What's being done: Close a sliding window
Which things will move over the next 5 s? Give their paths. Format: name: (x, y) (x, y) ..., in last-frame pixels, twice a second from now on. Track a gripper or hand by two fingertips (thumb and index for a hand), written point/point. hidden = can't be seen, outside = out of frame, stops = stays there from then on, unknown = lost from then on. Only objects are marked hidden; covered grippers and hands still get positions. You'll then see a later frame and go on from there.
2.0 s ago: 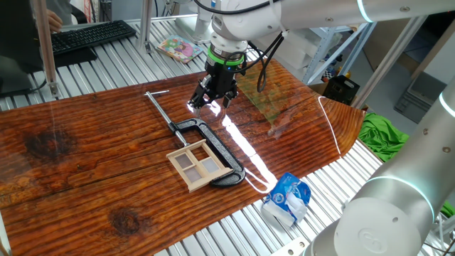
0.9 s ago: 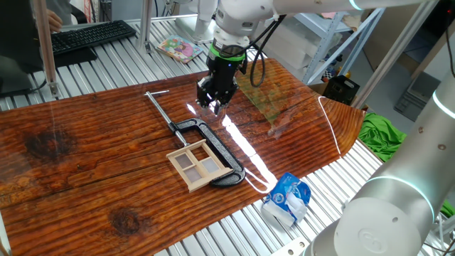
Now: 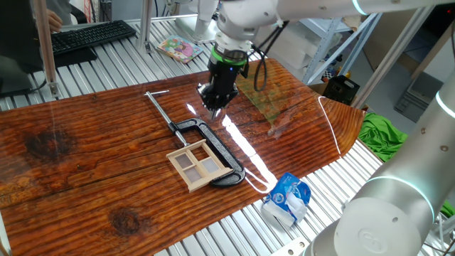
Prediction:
gripper: (211, 118)/(211, 118) (214, 125)/(214, 125) (217, 132)/(217, 132) (216, 138)/(216, 138) (215, 146)/(215, 146) (214, 152)/(214, 152) (215, 154)/(215, 154) (215, 158)/(215, 158) stops

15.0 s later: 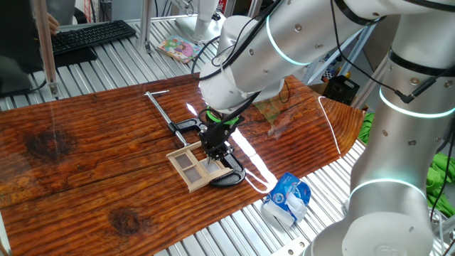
gripper: (211, 162)/(211, 162) (211, 162)/(211, 162) (211, 162)/(211, 162) (210, 162)/(210, 162) (210, 162)/(210, 162) (210, 162)/(210, 162) (208, 161)/(208, 161) (207, 159)/(207, 159) (205, 158)/(205, 158) stops

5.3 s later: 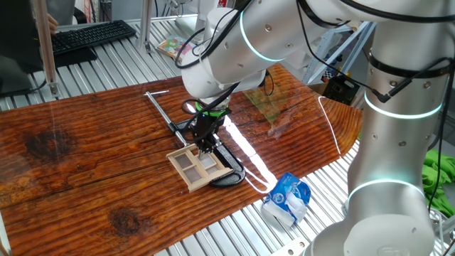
human hand: (58, 23)/(56, 28) (58, 23)/(56, 28) (58, 23)/(56, 28) (58, 23)/(56, 28) (58, 23)/(56, 28) (58, 23)/(56, 28) (58, 23)/(56, 28) (58, 23)/(57, 28) (61, 24)/(59, 29) (73, 25)/(75, 26) (87, 24)/(95, 21)
gripper: (202, 155)/(202, 155) (201, 154)/(201, 154) (200, 153)/(200, 153) (198, 152)/(198, 152) (198, 152)/(198, 152) (198, 151)/(198, 151) (201, 147)/(201, 147) (206, 145)/(206, 145) (213, 140)/(213, 140) (220, 135)/(220, 135) (222, 130)/(222, 130)

